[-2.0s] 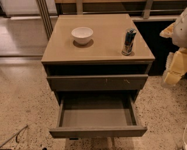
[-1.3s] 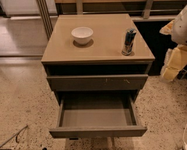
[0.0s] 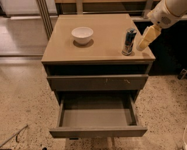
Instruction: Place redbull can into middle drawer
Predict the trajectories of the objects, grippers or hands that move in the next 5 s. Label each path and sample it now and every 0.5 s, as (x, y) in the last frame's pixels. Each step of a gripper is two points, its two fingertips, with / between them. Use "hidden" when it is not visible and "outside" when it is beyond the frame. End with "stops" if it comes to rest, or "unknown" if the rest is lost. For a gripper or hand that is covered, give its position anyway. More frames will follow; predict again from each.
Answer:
blue and silver Red Bull can: (129, 42) (129, 42) (129, 42) (129, 42) (129, 42) (128, 41) (127, 40) (127, 40) (126, 41) (128, 39) (134, 39)
robot gripper with yellow fingers: (139, 49)/(147, 15) (133, 46)/(141, 17) (127, 45)/(135, 20) (124, 46)/(132, 23) (124, 50)/(130, 28) (123, 47)/(128, 32) (123, 45)/(126, 37) (123, 45)/(125, 38) (122, 45)/(124, 38) (124, 45)/(127, 37) (129, 45)/(132, 36)

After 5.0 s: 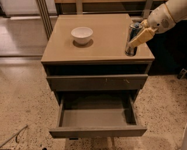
blue and silver Red Bull can: (134, 39) (135, 47) (136, 58) (136, 70) (134, 83) (134, 86) (129, 93) (123, 98) (117, 102) (117, 104) (117, 105)
robot gripper with yellow fingers: (129, 45)/(132, 36) (132, 53)/(134, 43) (132, 64)/(134, 54) (132, 77)/(134, 66) (131, 89)/(132, 78) (130, 92)/(132, 82) (126, 100)/(128, 89) (120, 104)/(122, 94) (115, 109)/(116, 98) (115, 110)/(115, 100) (115, 111)/(115, 101)

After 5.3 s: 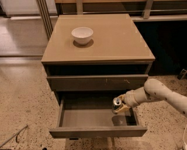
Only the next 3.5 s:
blue and silver Red Bull can: (116, 106) (116, 109) (115, 111) (115, 112) (114, 112) (113, 112) stops
robot gripper with yellow fingers: (115, 112)/(115, 102) (114, 115)/(115, 105) (114, 116)/(114, 107) (113, 117)/(114, 108) (112, 117)/(113, 108) (111, 117)/(112, 108) stops

